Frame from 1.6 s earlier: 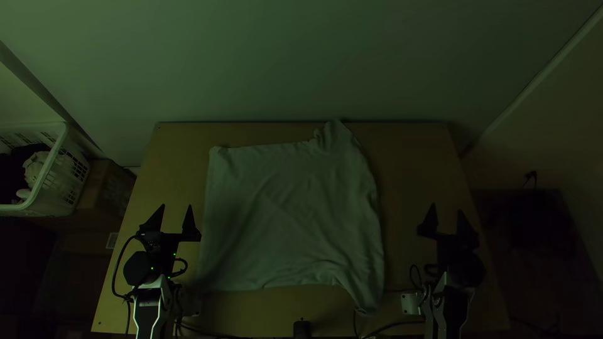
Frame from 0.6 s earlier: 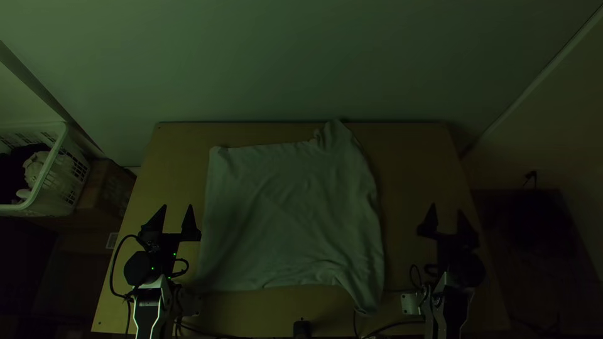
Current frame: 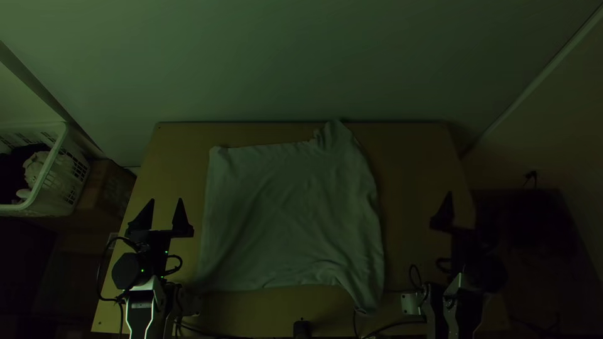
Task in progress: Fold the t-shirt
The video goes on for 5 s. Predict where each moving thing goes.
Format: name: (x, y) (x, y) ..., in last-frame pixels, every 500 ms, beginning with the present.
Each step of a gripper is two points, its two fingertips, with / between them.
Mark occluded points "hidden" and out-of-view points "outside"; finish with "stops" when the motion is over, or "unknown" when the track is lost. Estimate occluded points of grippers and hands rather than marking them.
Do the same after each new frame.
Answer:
robot's left gripper: (154, 198)/(185, 198) (131, 155)/(166, 154) (129, 115)/(163, 112) (157, 110)/(186, 107) (182, 126)/(206, 123) (197, 143)/(219, 140) (200, 149)/(221, 148) stops
robot's right gripper: (446, 191)/(478, 198) (467, 145)/(502, 153) (444, 107)/(478, 112) (399, 90)/(427, 92) (373, 101)/(397, 106) (361, 107)/(383, 113) (356, 112)/(377, 119) (354, 125)/(374, 131) (349, 131)/(369, 137) (346, 138)/(366, 143) (348, 139)/(368, 143)

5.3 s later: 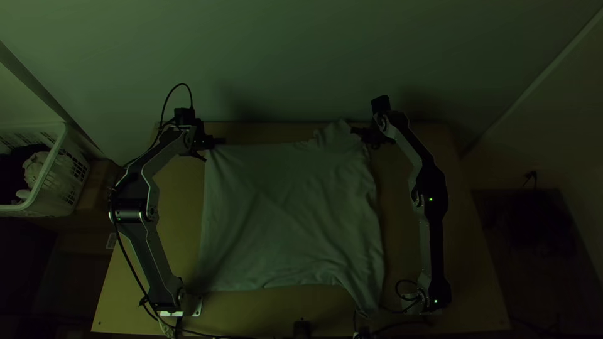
light grey t-shirt: (294, 215) (292, 202) (291, 207) (291, 211) (290, 216) stops
robot's left gripper: (199, 143)/(221, 142) (202, 122)/(225, 122) (202, 133)/(224, 132) (199, 142)/(221, 141) (194, 150)/(217, 149) (192, 158)/(215, 157) (194, 173)/(217, 172) (188, 169)/(211, 167) (178, 193)/(204, 196) (174, 237)/(199, 243) (175, 259)/(199, 269)
robot's right gripper: (355, 137)/(375, 143) (365, 129)/(385, 136) (367, 127)/(388, 134) (365, 141)/(388, 146) (363, 161)/(387, 164) (362, 180)/(387, 181) (362, 189)/(386, 191) (371, 190)/(397, 191) (374, 218)/(403, 219) (374, 244)/(402, 245) (375, 261)/(403, 262)

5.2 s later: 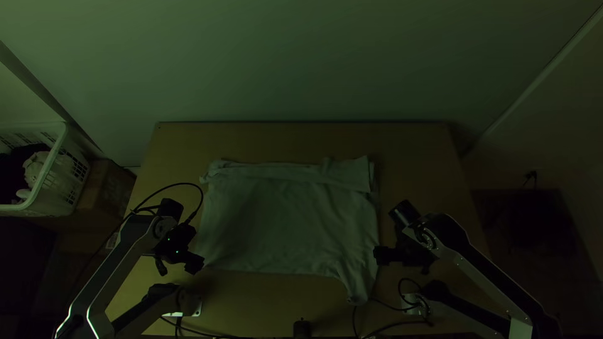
light grey t-shirt: (291, 220) (291, 220) (291, 220) (291, 220) (292, 220) (294, 218) (295, 208) (293, 198) (291, 192) (290, 187) (290, 186)
robot's left gripper: (176, 260)/(199, 271) (182, 257)/(203, 269) (184, 254)/(205, 268) (183, 254)/(204, 267) (181, 252)/(202, 265) (189, 251)/(189, 251) (189, 227)/(189, 227) (191, 200)/(191, 200) (197, 176)/(197, 176) (192, 160)/(210, 166) (195, 163)/(215, 168)
robot's right gripper: (375, 263)/(403, 263) (375, 271)/(402, 270) (369, 270)/(395, 269) (364, 280)/(389, 276) (354, 271)/(379, 266) (367, 255)/(393, 253) (367, 233)/(393, 232) (365, 205)/(391, 206) (361, 178)/(385, 180) (357, 163)/(380, 166) (356, 163)/(379, 165)

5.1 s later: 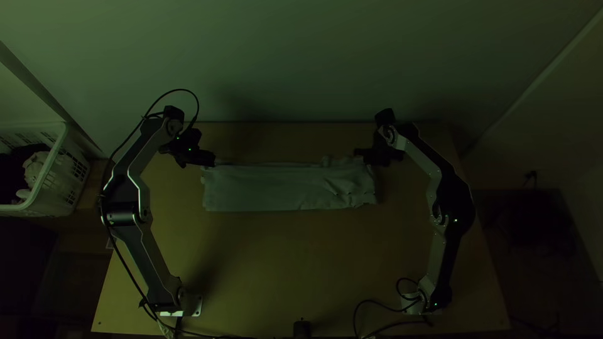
light grey t-shirt: (290, 186) (290, 186) (290, 186) (291, 186) (292, 186) (287, 186) (259, 185) (250, 183) (246, 181) (267, 181) (279, 184)
robot's left gripper: (196, 163)/(216, 167) (187, 166)/(206, 163) (189, 182)/(204, 176) (200, 187)/(213, 181) (226, 181)/(240, 178) (220, 181)/(236, 176) (180, 181)/(198, 175) (156, 173)/(180, 170) (186, 153)/(214, 157) (233, 146)/(260, 154) (276, 161)/(300, 170)
robot's right gripper: (357, 162)/(379, 164) (369, 137)/(394, 141) (385, 123)/(412, 128) (388, 124)/(415, 129) (384, 132)/(411, 136) (382, 141)/(409, 145) (381, 144)/(407, 148) (385, 146)/(411, 151) (400, 150)/(427, 156) (404, 161)/(431, 167) (405, 172)/(431, 178)

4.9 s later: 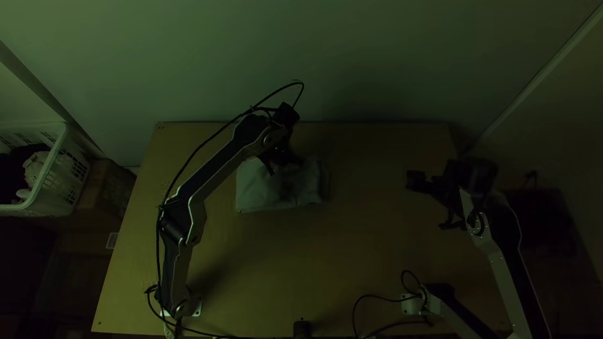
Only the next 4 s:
robot's left gripper: (269, 157)/(294, 166) (309, 167)/(333, 174) (298, 152)/(323, 157) (241, 117)/(269, 117) (166, 124)/(196, 121) (128, 157)/(161, 151) (124, 186)/(157, 179) (143, 209)/(174, 204) (150, 211)/(179, 206)
robot's right gripper: (405, 169)/(432, 175) (401, 182)/(427, 187) (397, 178)/(423, 182) (402, 153)/(432, 153) (412, 145)/(444, 142) (425, 157)/(459, 153) (424, 189)/(457, 185) (415, 204)/(445, 201) (409, 205)/(436, 205)

